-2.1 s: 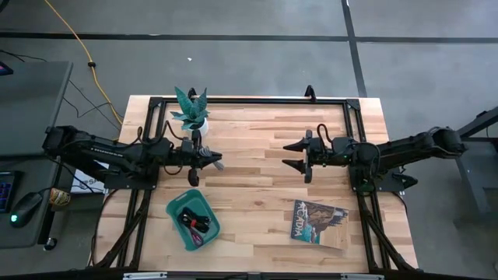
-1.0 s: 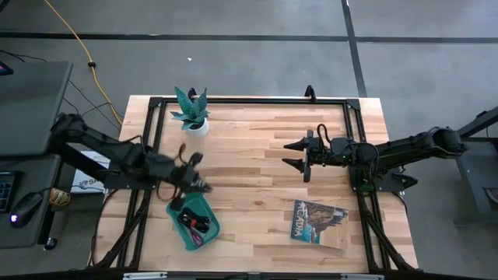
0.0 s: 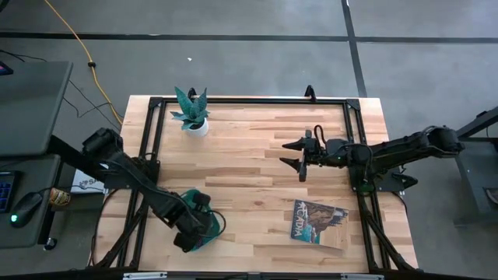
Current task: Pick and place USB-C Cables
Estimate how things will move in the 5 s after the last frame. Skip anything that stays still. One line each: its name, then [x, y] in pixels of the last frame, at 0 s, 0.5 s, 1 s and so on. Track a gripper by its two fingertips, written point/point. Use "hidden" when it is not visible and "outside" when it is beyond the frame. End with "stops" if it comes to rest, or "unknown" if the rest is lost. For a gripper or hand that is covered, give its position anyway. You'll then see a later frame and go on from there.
robot's left gripper: [204, 224]/[204, 224] [203, 223]/[203, 223] [204, 223]/[203, 224] [209, 219]/[205, 227] [198, 213]/[194, 223] [221, 197]/[216, 210] [224, 179]/[221, 192] [219, 149]/[216, 161] [204, 147]/[203, 159] stops

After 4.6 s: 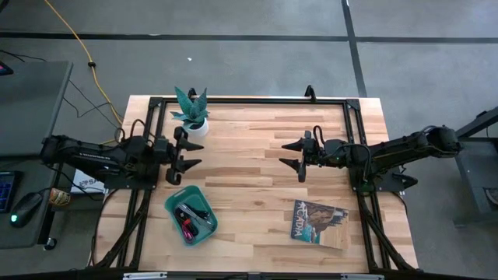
robot's left gripper: [203, 148]/[202, 160] [204, 149]/[203, 161] [198, 157]/[194, 168] [184, 155]/[179, 166] [184, 158]/[180, 168] [191, 163]/[191, 163] [196, 154]/[196, 154] stops
robot's right gripper: [279, 159]/[281, 148] [279, 159]/[281, 148] [279, 159]/[281, 148] [279, 159]/[281, 148] [279, 159]/[282, 148] [279, 160]/[282, 149] [280, 159]/[283, 148] [298, 145]/[299, 144] [320, 144]/[320, 143] [314, 154]/[314, 154] [312, 160]/[312, 160]

